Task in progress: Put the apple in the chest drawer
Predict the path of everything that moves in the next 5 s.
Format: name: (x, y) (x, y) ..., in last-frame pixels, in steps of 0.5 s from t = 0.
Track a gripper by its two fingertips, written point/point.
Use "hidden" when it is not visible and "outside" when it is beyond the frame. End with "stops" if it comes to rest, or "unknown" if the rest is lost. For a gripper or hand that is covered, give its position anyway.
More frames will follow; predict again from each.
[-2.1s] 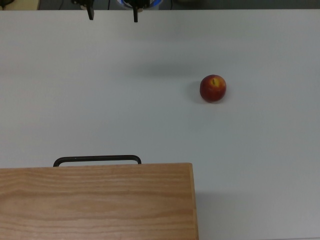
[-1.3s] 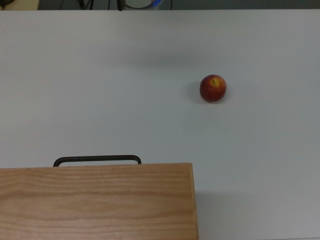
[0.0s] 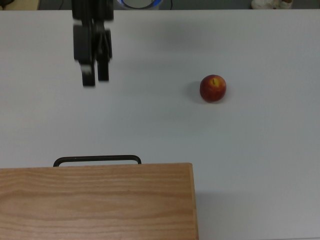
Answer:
wooden drawer with black handle: (98, 212) (98, 212) (98, 212) (98, 212) (98, 208) (99, 183) (101, 137) (101, 124) stops
gripper: (103, 79)/(89, 83) (112, 141)/(102, 152) (115, 160)/(110, 169) (105, 164)/(104, 166) (106, 163)/(105, 165) (110, 134)/(109, 137) (120, 84)/(120, 88) (118, 77)/(119, 81) (100, 47)/(106, 59) (140, 32)/(176, 41) (176, 38)/(214, 36)

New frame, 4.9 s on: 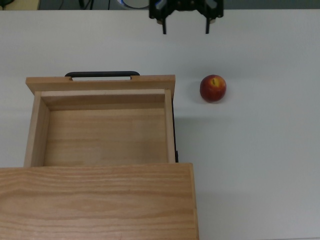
red apple: (213, 89) (213, 89) (213, 89) (211, 90) (211, 91) (214, 93) (237, 87) (215, 102) (154, 114) (122, 119) (123, 130)
gripper: (169, 33)/(207, 32) (190, 71)/(219, 67) (202, 76)/(227, 70) (196, 85)/(220, 79) (199, 93)/(221, 86) (201, 97)/(221, 91) (222, 93)/(248, 89) (207, 103)/(247, 104) (111, 107)/(158, 114) (104, 118)/(144, 126) (104, 130)/(141, 137)

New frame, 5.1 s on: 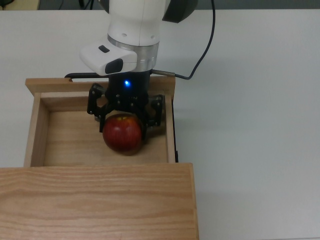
red apple: (122, 133) (125, 125) (144, 119) (139, 119) (142, 120) (141, 120) (141, 119) (141, 143) hidden hidden hidden
wooden drawer with black handle: (101, 126) (101, 126) (101, 126) (101, 126) (101, 126) (101, 126) (101, 126) (100, 150) (98, 192) (98, 208) (98, 211)
gripper: (103, 131)/(141, 138) (103, 130)/(143, 138) (111, 115)/(155, 121) (103, 30)/(149, 35) (93, 12)/(135, 17) (105, 70)/(123, 71) (116, 73)/(117, 73) (118, 96)/(118, 96) (120, 148)/(120, 148) (122, 177)/(122, 177) (124, 180)/(124, 180)

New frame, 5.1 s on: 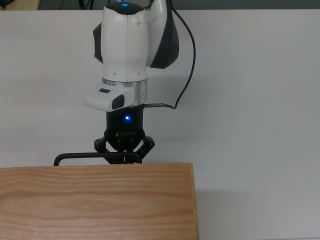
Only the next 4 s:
gripper: (124, 180)/(124, 180) (123, 162)/(124, 162) (131, 96)/(132, 96) (114, 52)/(133, 53) (105, 49)/(144, 50) (105, 49)/(144, 50) (110, 49)/(149, 49) stops

